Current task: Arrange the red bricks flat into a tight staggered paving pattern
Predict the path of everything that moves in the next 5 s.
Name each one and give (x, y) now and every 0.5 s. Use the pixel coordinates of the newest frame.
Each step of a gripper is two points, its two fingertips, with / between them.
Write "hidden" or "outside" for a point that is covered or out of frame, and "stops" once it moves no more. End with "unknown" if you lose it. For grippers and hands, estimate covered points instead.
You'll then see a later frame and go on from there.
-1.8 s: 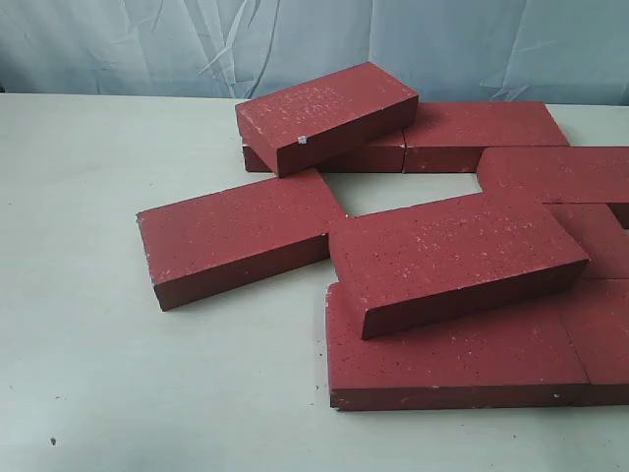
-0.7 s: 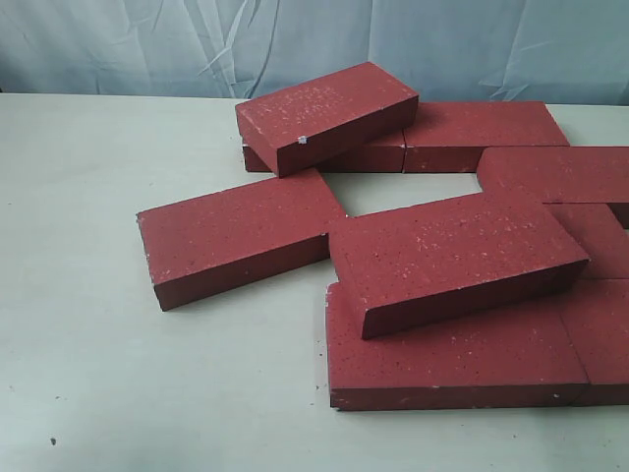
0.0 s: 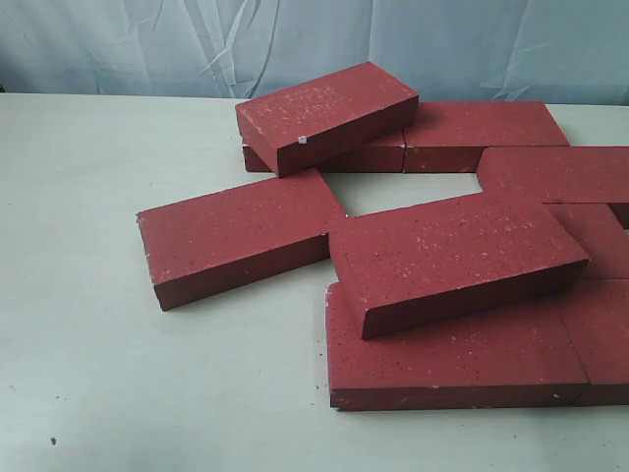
speckled red brick: (455, 261) (455, 261) (455, 261) (455, 261) (455, 261) (455, 261) (455, 261) (455, 261) (475, 267) (496, 275) (510, 281)
robot's right gripper: outside outside outside outside outside outside (447, 170)/(447, 170) (344, 159)/(344, 159) (343, 219)/(343, 219) (389, 251)/(389, 251) (385, 246)/(385, 246)

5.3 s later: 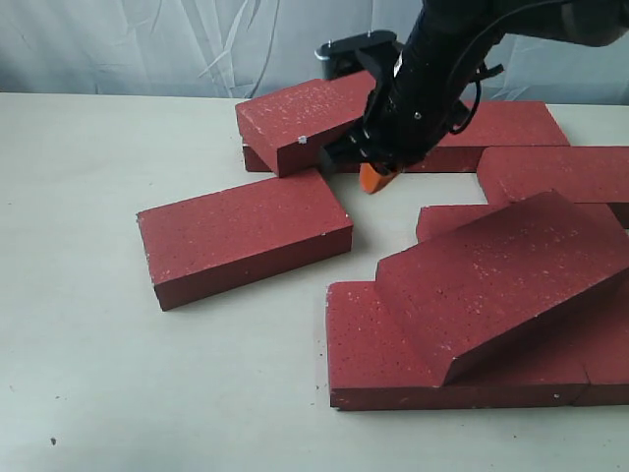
robot's right gripper: (367, 187)/(367, 187) (357, 132)/(357, 132) (348, 127)/(348, 127) (351, 134)/(351, 134) (350, 133)/(350, 133) (350, 131)/(350, 131) (350, 131)/(350, 131) (350, 131)/(350, 131) (351, 137)/(351, 137) (345, 139)/(345, 139) (345, 143)/(345, 143)

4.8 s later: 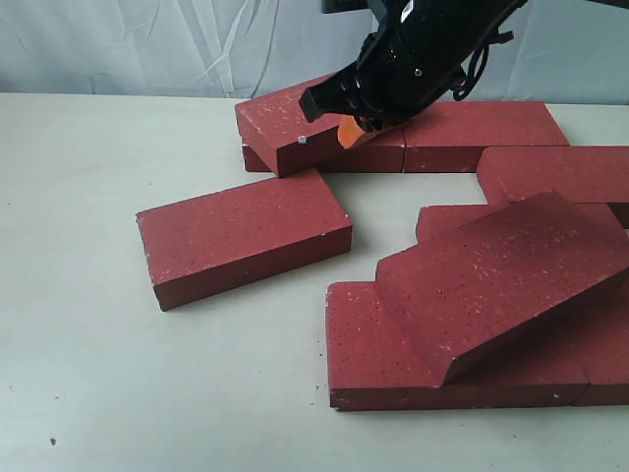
smooth red brick: (245, 237) (245, 237) (245, 237) (245, 237) (245, 237) (243, 229) (242, 211) (242, 196) (242, 187) (244, 187) (256, 187)
robot's left gripper: outside outside outside (8, 278)/(8, 278) (73, 247)/(74, 247) (129, 243)/(129, 243) (146, 206)/(146, 206) (146, 177)/(146, 177) (145, 177)/(146, 177) (150, 191)/(150, 191) (168, 194)/(168, 194)
robot's right gripper: (345, 141)/(345, 141) (345, 144)/(345, 144) (341, 151)/(341, 151) (333, 186)/(333, 186) (300, 223)/(300, 223) (247, 278)/(247, 278) (231, 233)/(231, 233) (230, 219)/(230, 219) (231, 224)/(231, 224) (246, 230)/(246, 230) (253, 201)/(253, 201)

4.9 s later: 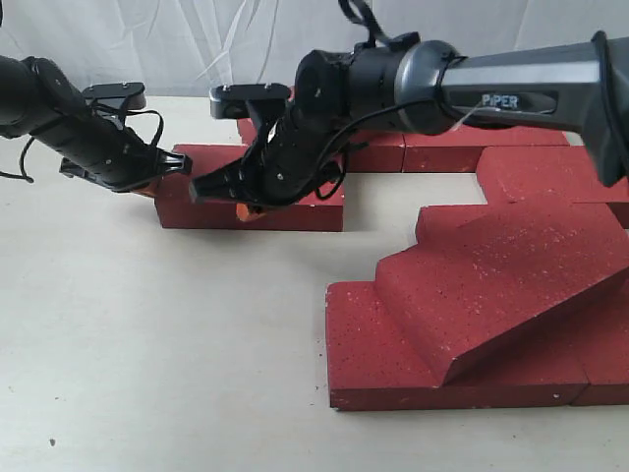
smooth red brick: (251, 187) (277, 187) (304, 187) (330, 188) (347, 188) (354, 188) stops
robot's left gripper: (163, 193)/(163, 193) (191, 196)/(192, 196) (225, 203)/(225, 203) (238, 203)/(239, 203) (256, 198)/(257, 198) (262, 197)/(263, 197) (230, 179)/(230, 179) (227, 187)/(227, 187) (226, 183)/(227, 183) (225, 180)/(226, 180) (255, 185)/(256, 185)
robot's right gripper: (243, 216)/(243, 216) (275, 180)/(275, 180) (274, 179)/(274, 179) (274, 178)/(274, 178) (277, 176)/(277, 176) (289, 171)/(289, 171) (352, 139)/(352, 139) (326, 163)/(326, 163) (274, 142)/(274, 142) (277, 131)/(277, 131) (318, 122)/(318, 122)

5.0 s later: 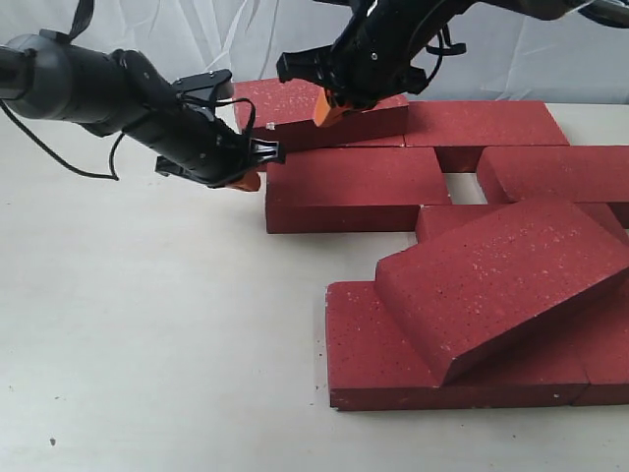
smooth red brick: (356, 189) (364, 189) (371, 189) (387, 188) (400, 188) (408, 188) stops
robot's left gripper: (255, 185)/(256, 185) (248, 177)/(248, 177) (277, 193)/(277, 193) (299, 196)/(299, 196) (315, 191)/(316, 191) (319, 199)/(319, 199) (265, 195)/(265, 195) (241, 203)/(241, 203) (287, 239)/(287, 239) (338, 281)/(338, 281) (370, 311)/(371, 312)
robot's right gripper: (318, 122)/(318, 122) (335, 125)/(335, 125) (336, 128)/(336, 128) (336, 128)/(336, 128) (335, 127)/(335, 127) (335, 126)/(335, 126) (347, 147)/(347, 147) (387, 179)/(387, 179) (482, 157)/(482, 157) (607, 171)/(607, 171) (626, 199)/(626, 199)

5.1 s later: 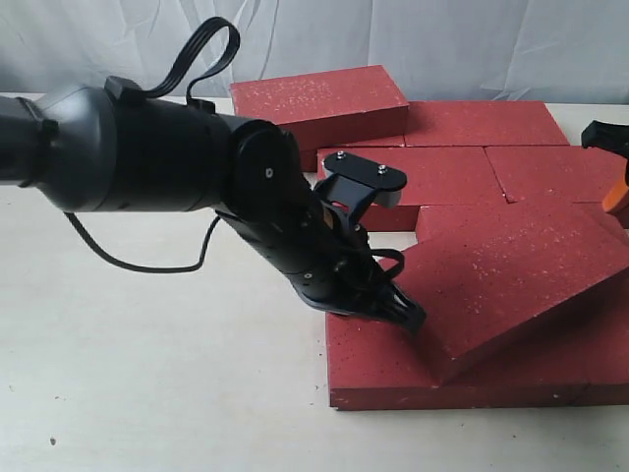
speckled red brick: (510, 281) (502, 282) (475, 276) (425, 250) (354, 229) (276, 217) (212, 212) (193, 238) (191, 256) (193, 257) (206, 257)
robot's left gripper: (377, 314)/(378, 315) (385, 317)/(386, 317) (374, 335)/(374, 335) (303, 278)/(303, 279) (236, 249)/(237, 249) (168, 216)/(169, 216) (110, 215)/(111, 216) (97, 232)/(97, 232) (90, 251)/(90, 251) (91, 247)/(92, 247) (108, 248)/(108, 248)
robot's right gripper: (618, 209)/(618, 209) (592, 228)/(592, 228) (556, 226)/(556, 226) (513, 205)/(513, 205) (460, 202)/(460, 202) (383, 200)/(383, 200) (317, 200)/(317, 200) (301, 237)/(301, 237) (307, 249)/(307, 249) (337, 220)/(337, 220) (345, 193)/(345, 193)

